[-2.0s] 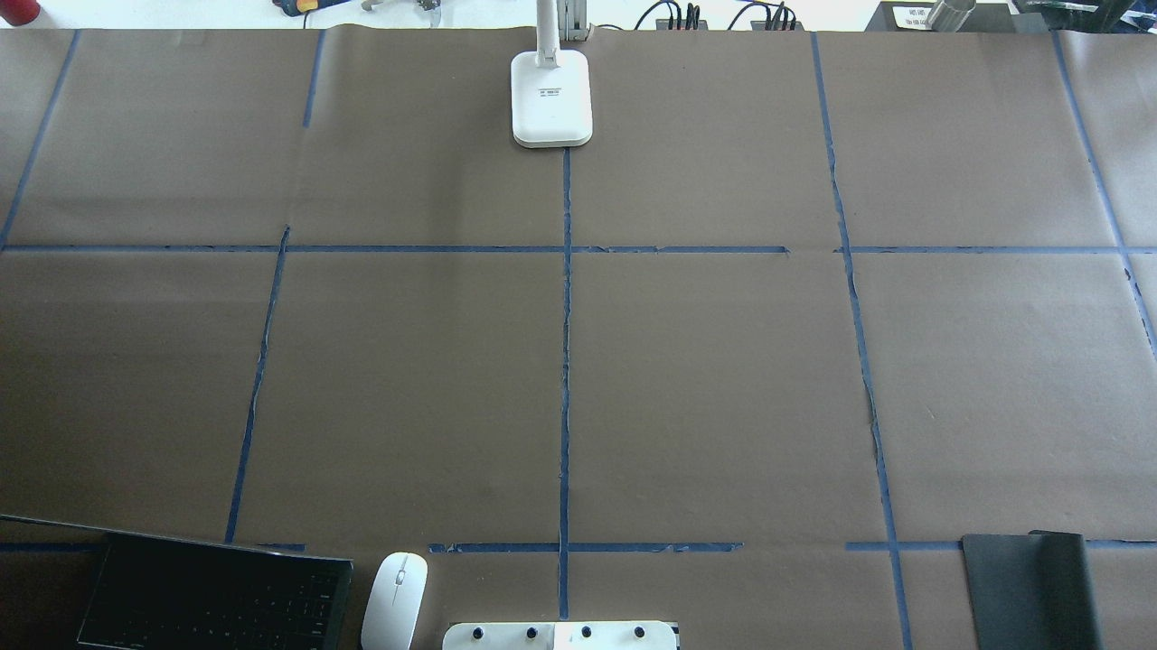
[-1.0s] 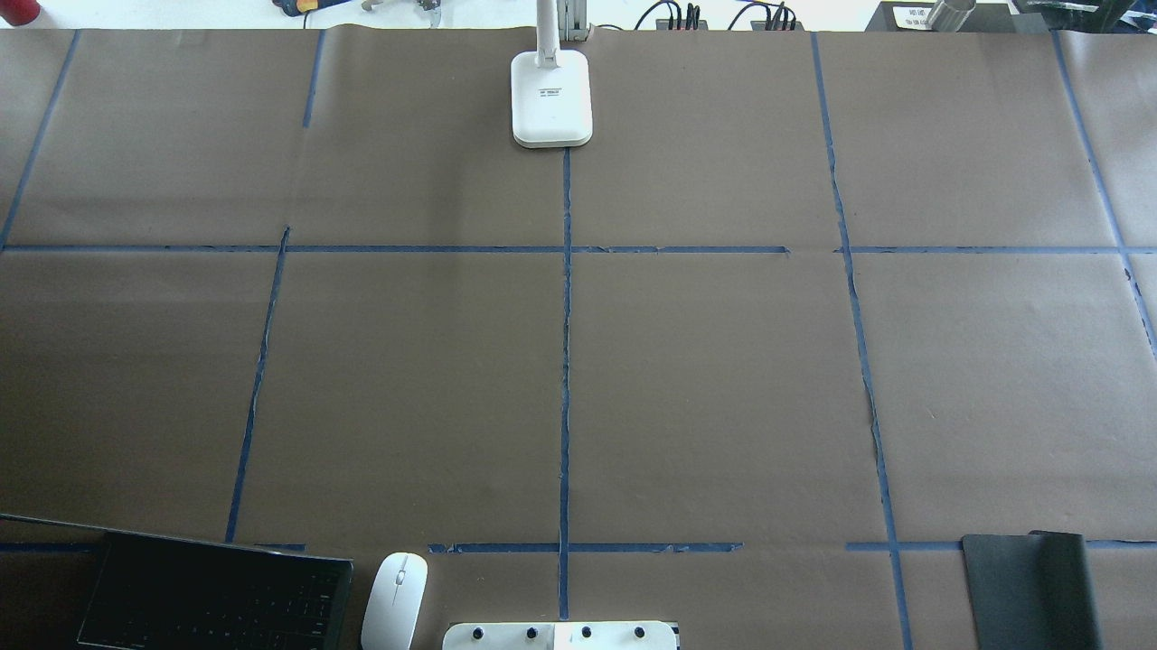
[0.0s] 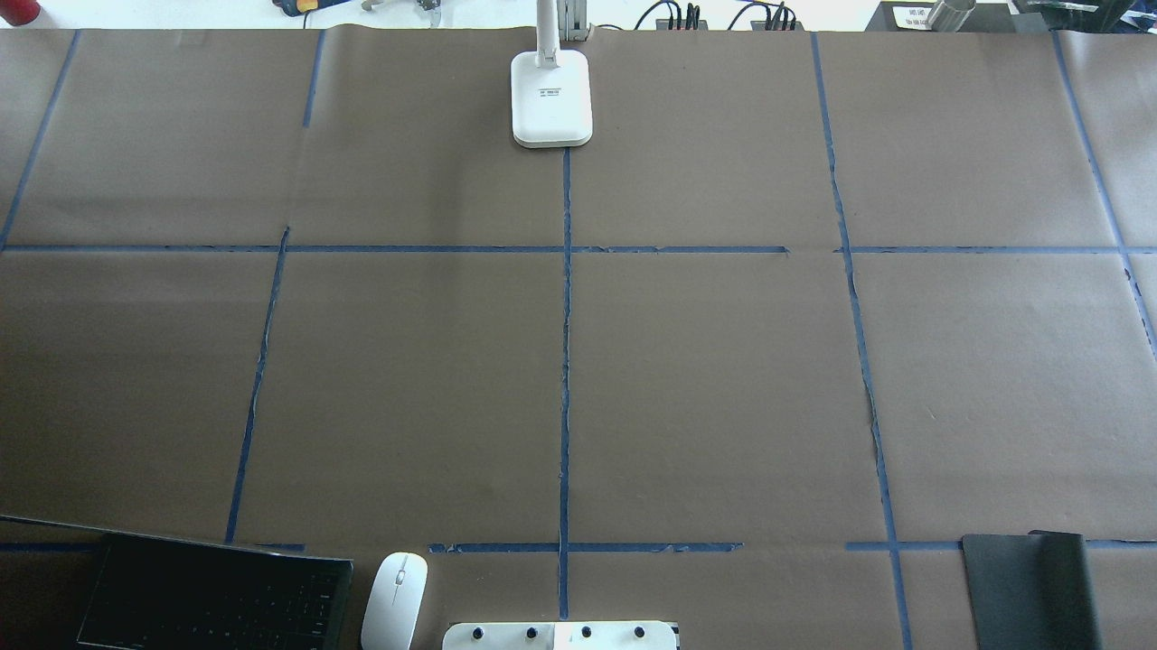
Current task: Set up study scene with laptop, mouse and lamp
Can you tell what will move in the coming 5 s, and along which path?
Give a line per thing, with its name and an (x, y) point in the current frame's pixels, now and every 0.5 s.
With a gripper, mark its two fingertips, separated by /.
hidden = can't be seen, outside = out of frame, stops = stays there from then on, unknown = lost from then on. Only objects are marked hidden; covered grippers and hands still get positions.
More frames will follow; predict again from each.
open gray laptop: (206, 598) (206, 598) (206, 598) (206, 598) (206, 598) (206, 598) (215, 591) (239, 545) (275, 472) (310, 399) (364, 325)
robot's left gripper: outside outside (52, 370)/(44, 456) (119, 439)/(98, 533) (110, 474)/(84, 567) (113, 492)/(94, 558) (115, 518)/(113, 523) (107, 491)/(105, 495) (133, 417)/(132, 421) (219, 303)/(218, 307) (316, 193)/(316, 197)

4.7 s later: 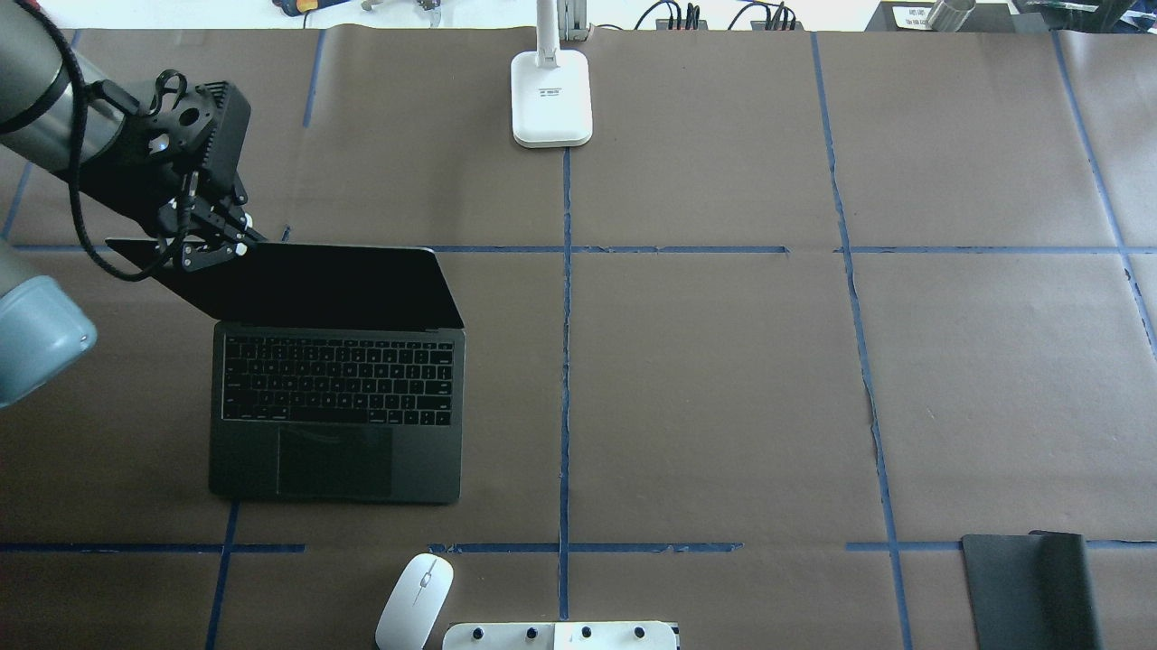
open gray laptop: (325, 367) (395, 292) (465, 217) (473, 197) (481, 178) stops
robot's left gripper: (261, 252)/(260, 256) (357, 155)/(356, 159) (443, 84)/(443, 87) (456, 68)/(456, 71) (422, 81)/(422, 108) (357, 83)/(355, 150) (228, 143)/(231, 215) (49, 234)/(80, 293) outside outside outside
robot's right gripper: outside outside outside outside outside outside outside outside (1137, 382)/outside (1067, 447)/(1127, 450) (1048, 508)/(1107, 510)

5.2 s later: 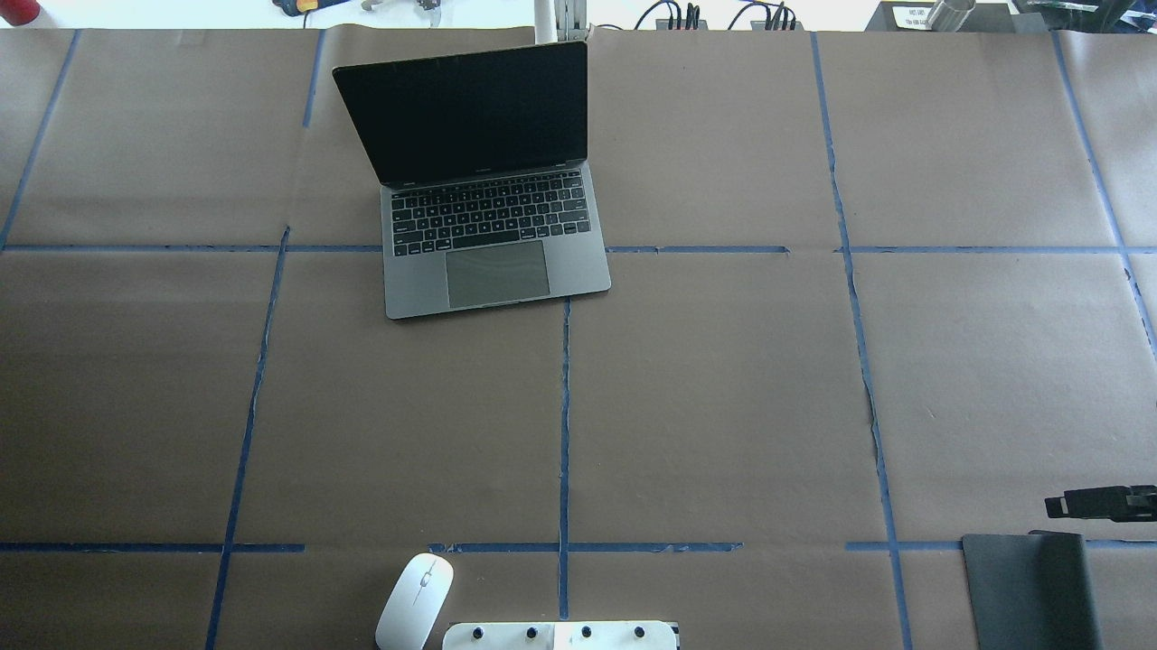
dark mouse pad: (1030, 599) (1030, 599) (1026, 596) (1021, 593) (955, 530) (851, 431) (770, 348) (718, 288) (713, 263) (711, 251) (712, 249)
robot's right gripper: (1040, 527)/(1099, 527) (1047, 554)/(1101, 552) (1057, 555)/(1074, 555) (1046, 539)/(1047, 539) (990, 468)/(990, 468) (892, 382)/(893, 382) (801, 300)/(802, 300) (749, 242)/(750, 242) (746, 213)/(747, 214) (733, 206)/(766, 219) (758, 206)/(816, 223)

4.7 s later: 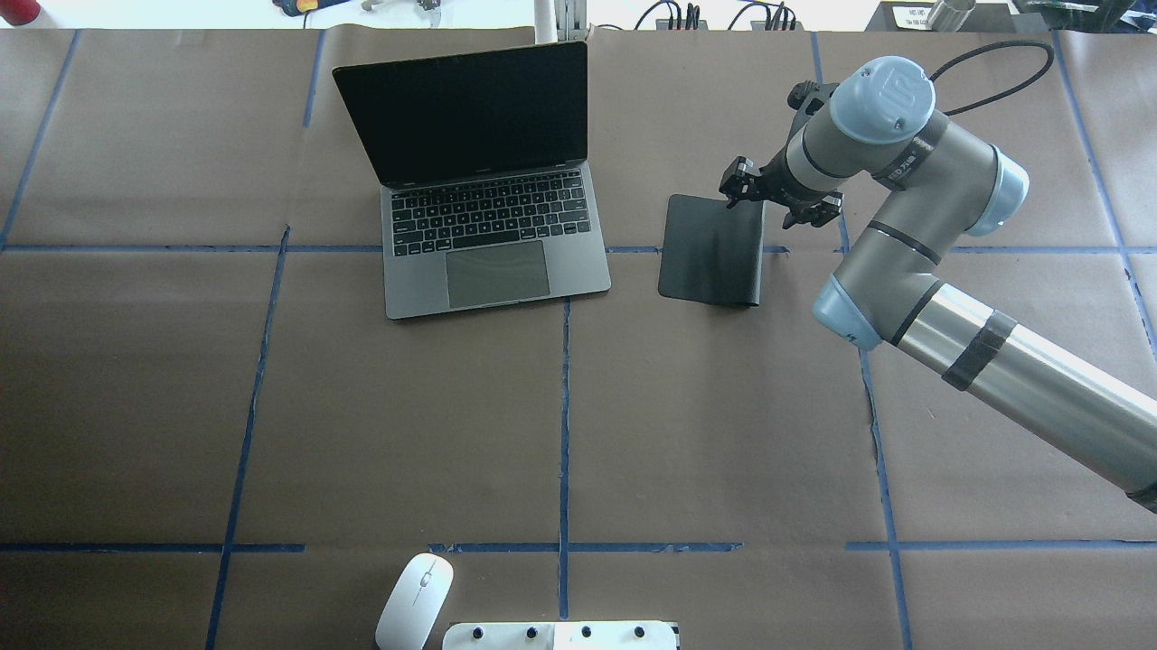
white computer mouse: (414, 603) (414, 603) (414, 603) (414, 603) (414, 603) (414, 603) (414, 603) (414, 603) (414, 603) (414, 603) (431, 565)
robot's left gripper: outside outside/(12, 318) (33, 314)/(99, 348) (143, 381)/(212, 412) (226, 477)/(296, 507) (293, 575)/(364, 608) (358, 595)/(428, 627) (366, 599)/(434, 631) (368, 607)/(431, 639) (380, 612)/(425, 634) (389, 600)/(435, 622)
robot's right gripper: (734, 205)/(783, 222) (790, 208)/(850, 219) (947, 235)/(1010, 229) outside outside outside stops

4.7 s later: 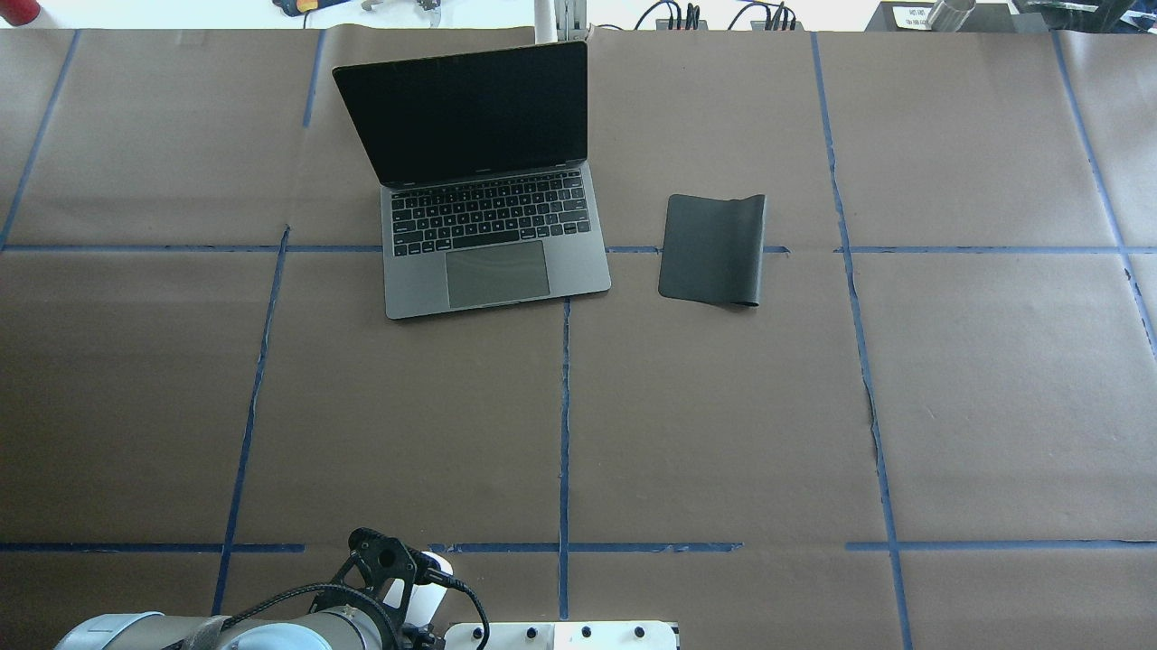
white computer mouse: (414, 603) (444, 535) (474, 467) (538, 389) hidden hidden hidden hidden hidden (732, 280) (732, 280)
robot's left gripper: (383, 612)/(428, 634) (392, 571)/(439, 592) (421, 490)/(471, 505) (509, 408)/(558, 418) (612, 332)/(659, 337) (686, 290)/(729, 290) (716, 282)/(761, 276) (716, 285)/(782, 275) (710, 279)/(779, 272) (619, 290)/(690, 297) (445, 314)/(515, 339)

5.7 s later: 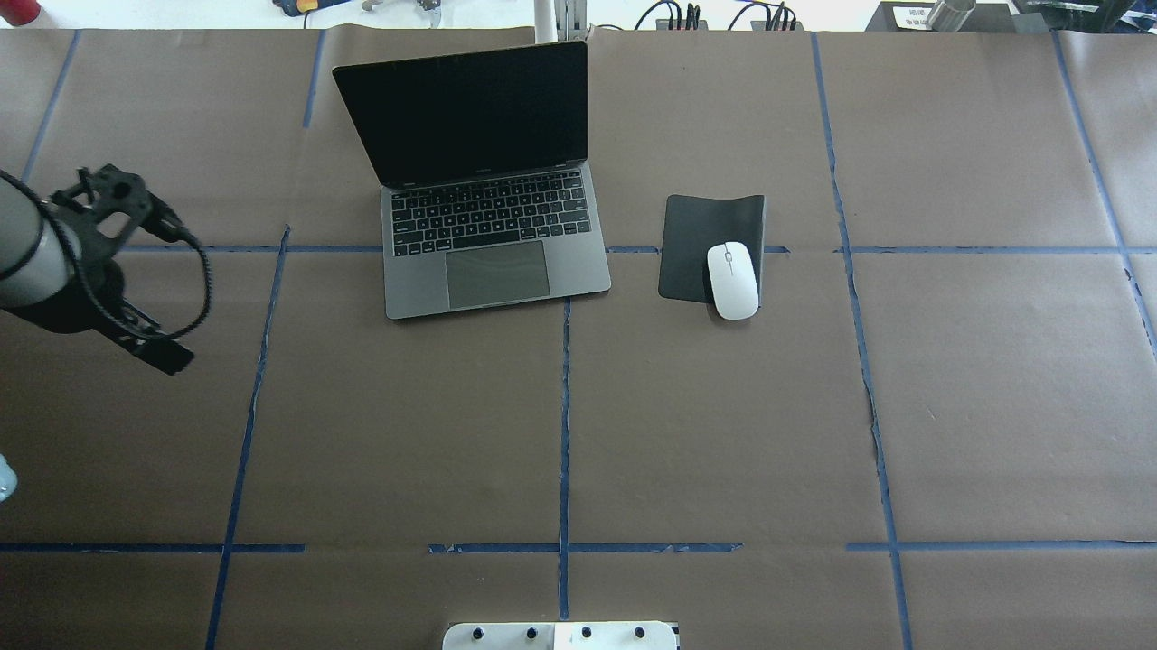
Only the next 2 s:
robot's left gripper: (100, 312)/(161, 359) outside outside outside outside

